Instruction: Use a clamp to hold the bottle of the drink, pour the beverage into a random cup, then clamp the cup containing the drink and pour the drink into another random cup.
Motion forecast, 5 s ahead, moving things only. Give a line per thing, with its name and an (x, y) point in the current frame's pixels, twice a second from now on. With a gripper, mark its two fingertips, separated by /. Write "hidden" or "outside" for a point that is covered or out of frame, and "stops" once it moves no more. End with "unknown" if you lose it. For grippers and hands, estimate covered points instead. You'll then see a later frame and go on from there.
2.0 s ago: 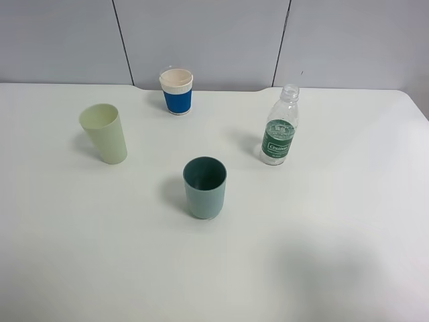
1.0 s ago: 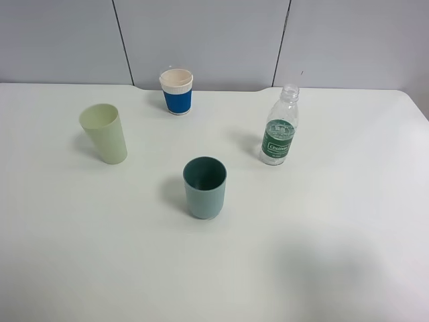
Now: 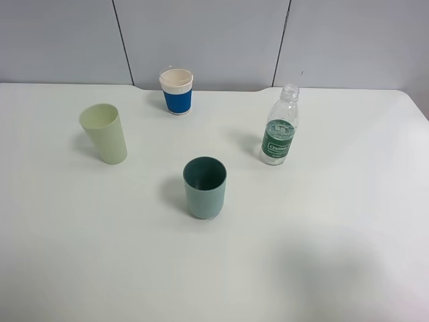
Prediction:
black robot gripper: outside outside outside outside outside (41, 258)/(39, 254) (86, 242)/(84, 239) (131, 226)/(129, 223) (169, 217)/(167, 214) (192, 217)/(178, 201) (205, 213)/(170, 175)

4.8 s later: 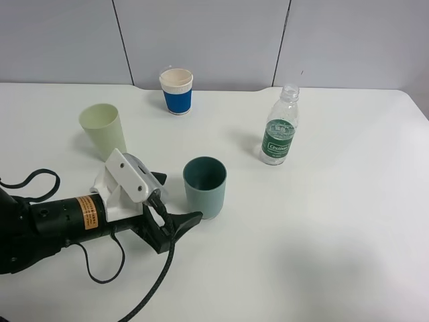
teal plastic cup: (204, 188) (204, 188) (204, 188) (204, 188) (204, 188) (161, 179) (117, 170) (73, 161) (51, 160) (32, 147) (29, 122)
black robot gripper: (202, 214)/(167, 175) (212, 212)/(177, 176) (224, 209)/(188, 174) (229, 206)/(196, 174) (225, 202)/(200, 177) (185, 189)/(155, 172) (145, 177)/(109, 167) (105, 164)/(64, 161) (84, 163)/(42, 163) (66, 152)/(24, 151) (60, 129)/(21, 122)

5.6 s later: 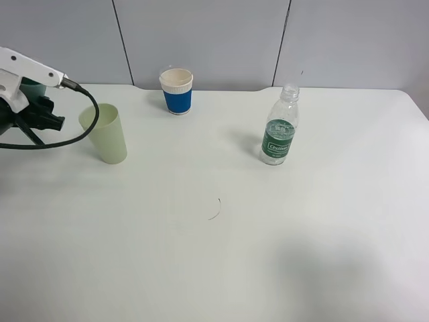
teal plastic cup: (24, 93) (43, 90) (55, 85) (57, 80) (57, 77) (57, 74) (58, 72) (64, 68) (69, 60) (70, 54) (68, 49)
black robot gripper: (52, 102)/(17, 88) (64, 102)/(32, 79) (70, 101)/(42, 70) (68, 98)/(43, 64) (66, 97)/(43, 59) (64, 95)/(42, 54) (61, 93)/(45, 50) (62, 88)/(53, 44) (63, 80)/(60, 36) (58, 72)/(62, 28) (60, 69)/(57, 23)

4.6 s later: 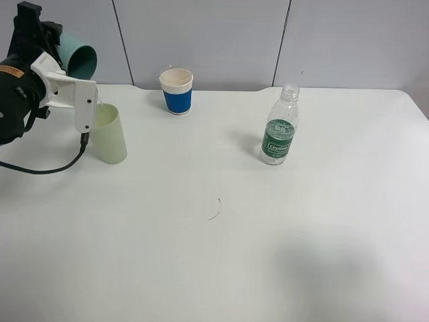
teal plastic cup: (70, 53) (65, 48) (51, 44) (36, 53) (33, 67) (69, 101) (93, 133) (106, 162) (120, 182) (138, 174) (161, 170)
black robot gripper: (56, 71)/(62, 26) (63, 69)/(53, 23) (71, 69)/(33, 27) (67, 72)/(18, 43) (72, 83)/(17, 63) (106, 116)/(59, 92) (126, 145)/(85, 120) (135, 172)/(98, 150) (145, 192)/(113, 169) (163, 188)/(134, 162) (185, 185)/(158, 159)

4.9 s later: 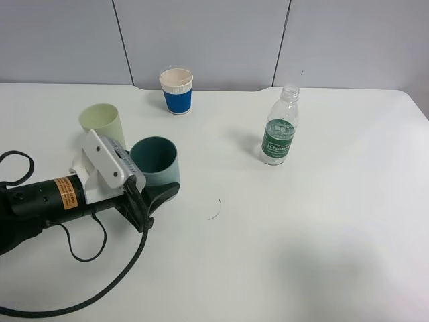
teal plastic cup: (155, 170) (179, 173) (200, 180) (209, 186) (210, 187) (210, 188) (208, 187) (203, 184) (205, 189) stops
black robot gripper: (180, 184)/(152, 158) (203, 188)/(176, 162) (221, 196)/(196, 170) (229, 202)/(206, 176) (230, 203)/(207, 176) (230, 203)/(206, 177) (228, 202)/(204, 177) (224, 198)/(199, 173) (225, 204)/(201, 178) (225, 206)/(199, 178) (219, 211)/(188, 174)

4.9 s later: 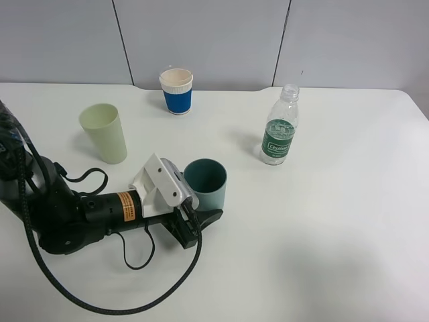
black robot gripper: (223, 211)/(192, 174) (199, 210)/(167, 173) (168, 185)/(126, 152) (142, 144)/(90, 115) (149, 94)/(90, 70) (167, 41)/(103, 24) (141, 32)/(72, 3) outside outside outside outside

